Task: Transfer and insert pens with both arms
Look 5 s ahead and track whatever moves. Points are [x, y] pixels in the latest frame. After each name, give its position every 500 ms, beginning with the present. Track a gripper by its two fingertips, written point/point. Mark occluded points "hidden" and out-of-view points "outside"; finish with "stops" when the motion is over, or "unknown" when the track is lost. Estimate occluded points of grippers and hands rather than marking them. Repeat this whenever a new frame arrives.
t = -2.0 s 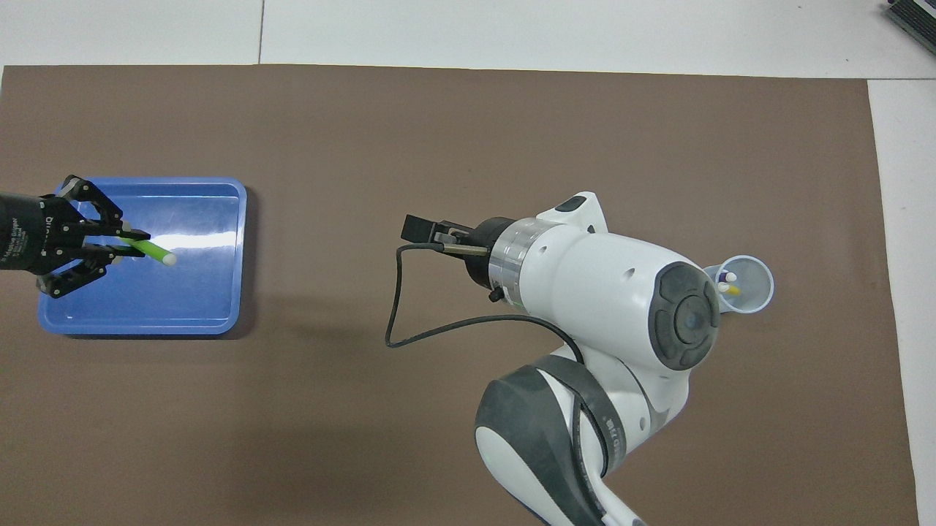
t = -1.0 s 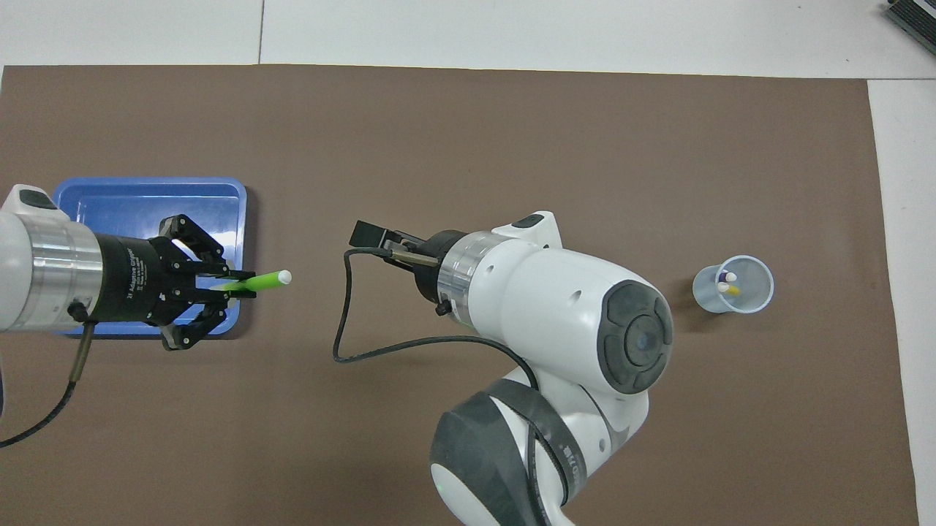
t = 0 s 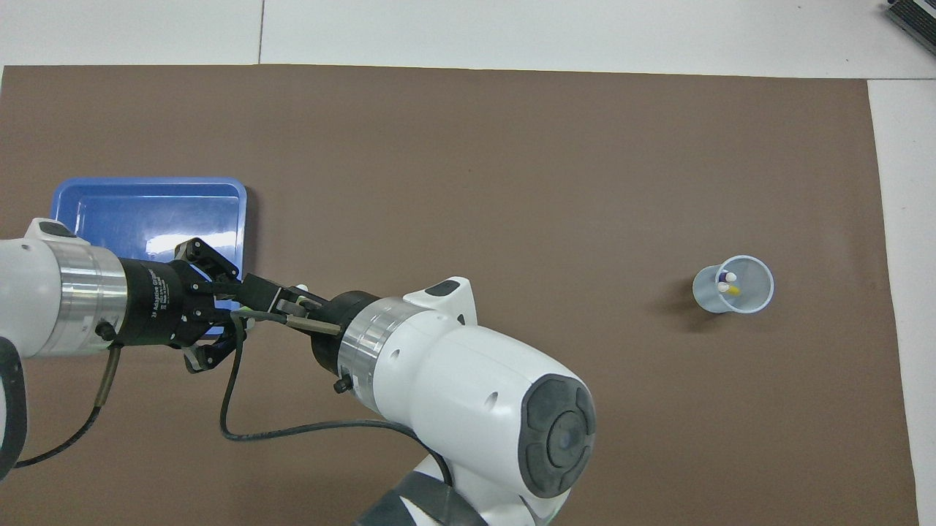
green pen: [271, 302] [271, 302] [271, 302] [271, 302] [283, 299] [346, 279] [435, 264] [606, 257] [724, 241] [733, 254] [730, 271]
robot's left gripper: [264, 298]/[266, 312] [264, 298]/[266, 312] [263, 297]/[266, 311] [264, 297]/[266, 311] [264, 294]/[267, 310] [256, 278]/[265, 325] [261, 286]/[260, 335] [211, 330]/[185, 370] [136, 358]/[95, 377] [61, 325]/outside [53, 283]/outside
robot's right gripper: [325, 312]/[256, 285] [311, 309]/[264, 291] [298, 298]/[283, 292] [297, 297]/[284, 291] [301, 292]/[288, 287] [324, 283]/[311, 278] [459, 245]/[447, 246] [601, 240]/[590, 246] [751, 215]/[741, 224] [744, 239]/[735, 247] [760, 237]/[733, 261]

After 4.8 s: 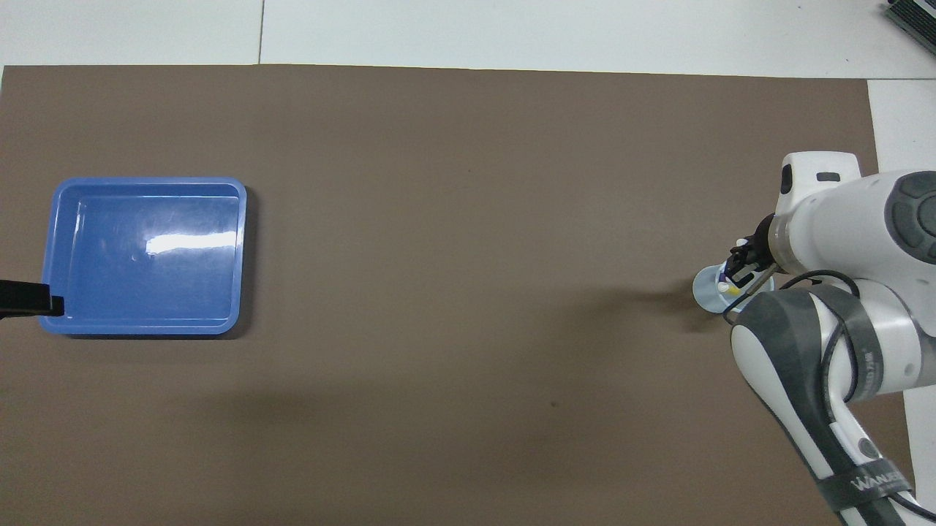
robot's left gripper: [50, 296]/outside [77, 268]/outside [120, 250]/[40, 254] [111, 223]/[29, 228] [107, 223]/[25, 227] [107, 227]/[25, 232] [107, 235]/[25, 240] stops
robot's right gripper: [751, 245]/[740, 255] [775, 222]/[725, 265] [790, 220]/[726, 260] [783, 242]/[711, 274] [800, 245]/[724, 278] [805, 248]/[728, 282] [805, 248]/[728, 282] [803, 249]/[726, 283] [763, 245]/[688, 282] [779, 237]/[703, 266] [784, 241]/[707, 268]

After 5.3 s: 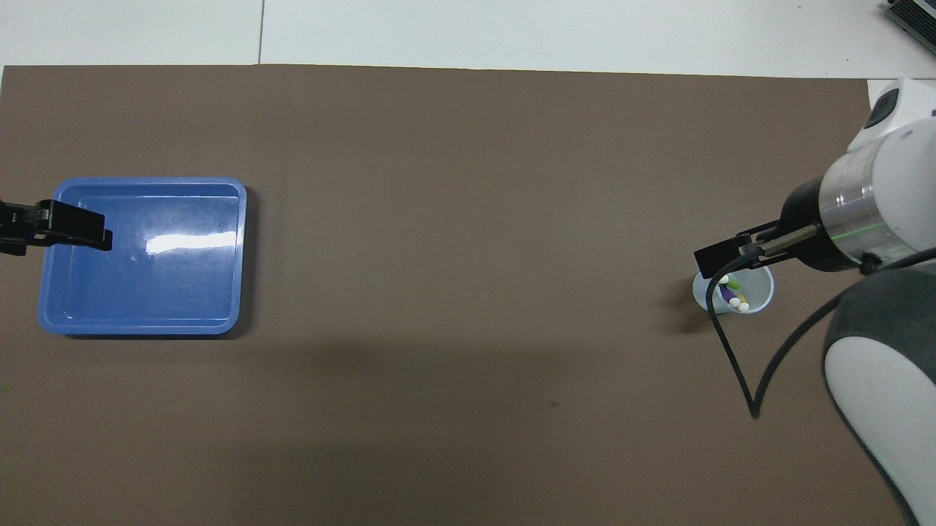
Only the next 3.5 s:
robot's right gripper: [785, 237]/[707, 261] [790, 237]/[712, 261] [831, 248]/[749, 265] [869, 255]/[788, 264] [868, 244]/[791, 249] stops

